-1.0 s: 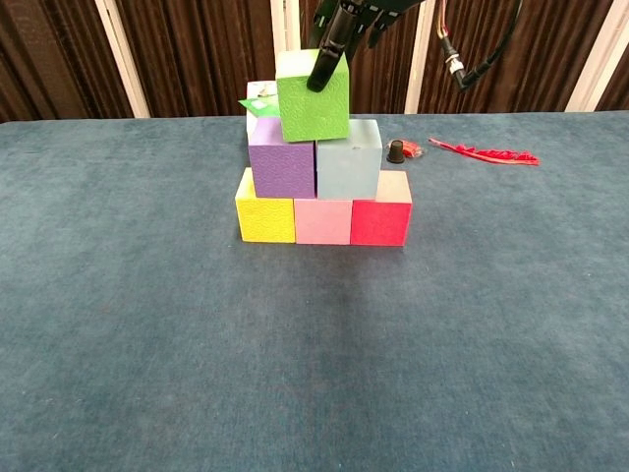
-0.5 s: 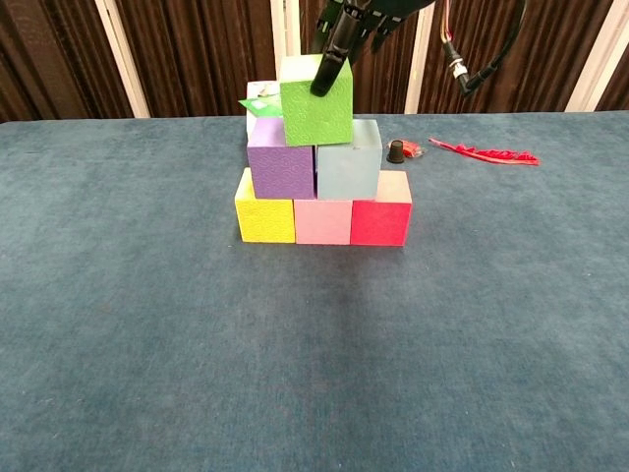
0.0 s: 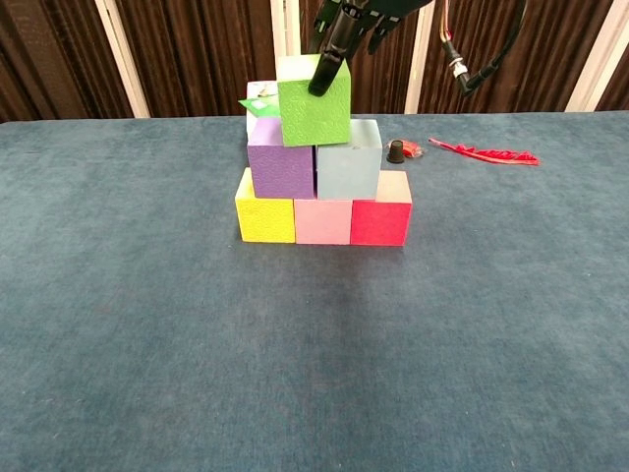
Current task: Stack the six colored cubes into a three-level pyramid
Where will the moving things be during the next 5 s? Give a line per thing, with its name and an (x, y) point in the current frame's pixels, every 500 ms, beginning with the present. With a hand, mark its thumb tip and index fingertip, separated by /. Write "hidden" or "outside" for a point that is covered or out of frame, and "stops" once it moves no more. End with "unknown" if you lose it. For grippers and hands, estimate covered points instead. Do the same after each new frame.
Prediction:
black robot hand: (316, 90)/(311, 56) (318, 90)/(311, 58) (313, 94)/(306, 58) (304, 98)/(298, 60) (299, 100)/(294, 61) (303, 96)/(298, 59) (305, 91)/(302, 55) (306, 94)/(303, 58) (306, 98)/(304, 61) (305, 97)/(300, 56) (306, 82)/(301, 29)

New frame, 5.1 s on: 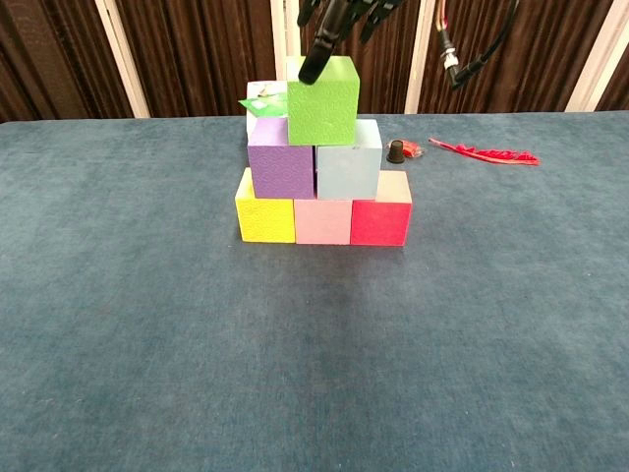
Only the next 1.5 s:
robot's right hand: (310, 46) outside outside outside

